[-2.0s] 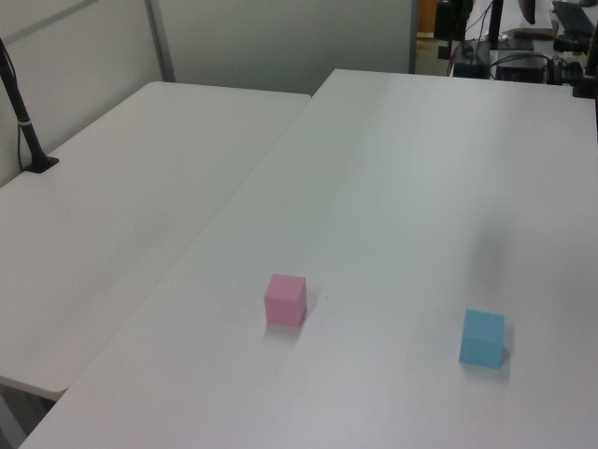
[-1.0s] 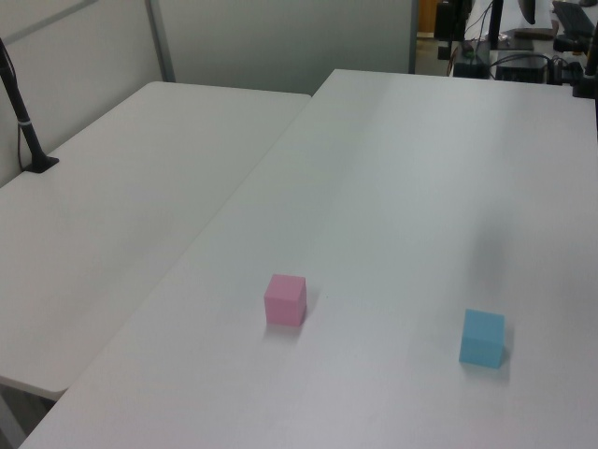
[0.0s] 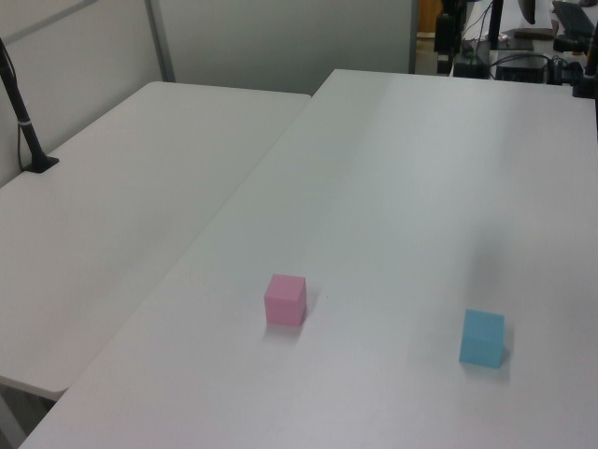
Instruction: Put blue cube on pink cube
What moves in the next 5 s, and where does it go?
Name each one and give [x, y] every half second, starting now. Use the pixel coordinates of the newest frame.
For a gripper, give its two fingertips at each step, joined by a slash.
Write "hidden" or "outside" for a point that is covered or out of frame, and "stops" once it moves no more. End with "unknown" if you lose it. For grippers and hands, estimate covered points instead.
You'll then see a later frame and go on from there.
blue cube: [482, 338] [482, 338] [482, 338] [482, 338] [482, 338] [482, 338] [481, 338] [480, 333] [479, 278] [460, 229] [409, 215]
gripper: [454, 54]/[444, 73] [451, 97]/[445, 122] [483, 169]/[475, 202] [492, 250]/[486, 288] [494, 293]/[489, 331] [488, 305]/[482, 343] [483, 324]/[478, 355] [481, 328]/[477, 354] [479, 267]/[475, 293] [464, 213]/[460, 236] [412, 203]/[403, 225]

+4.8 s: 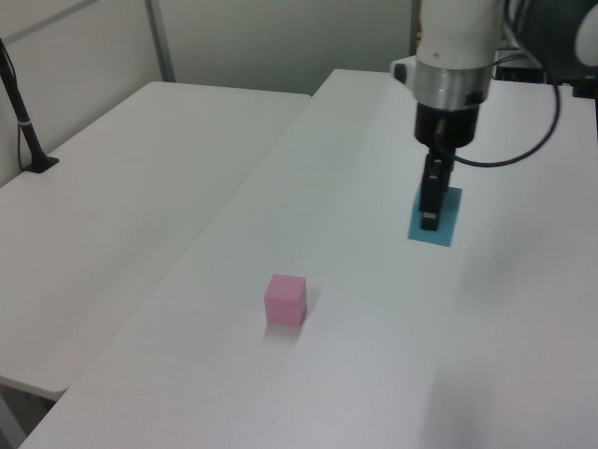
blue cube: [435, 215] [370, 214] [332, 228] [306, 245] [297, 255] [293, 262] [290, 271] [287, 275] stops
gripper: [437, 205]/[430, 227] [373, 205]/[361, 224] [332, 214]/[320, 233] [309, 234]/[298, 254] [300, 245]/[289, 265] [297, 247]/[286, 267] [296, 257]/[286, 278] [299, 253]/[285, 285] [295, 233]/[280, 264] [353, 107]/[339, 133] [415, 60]/[406, 81]

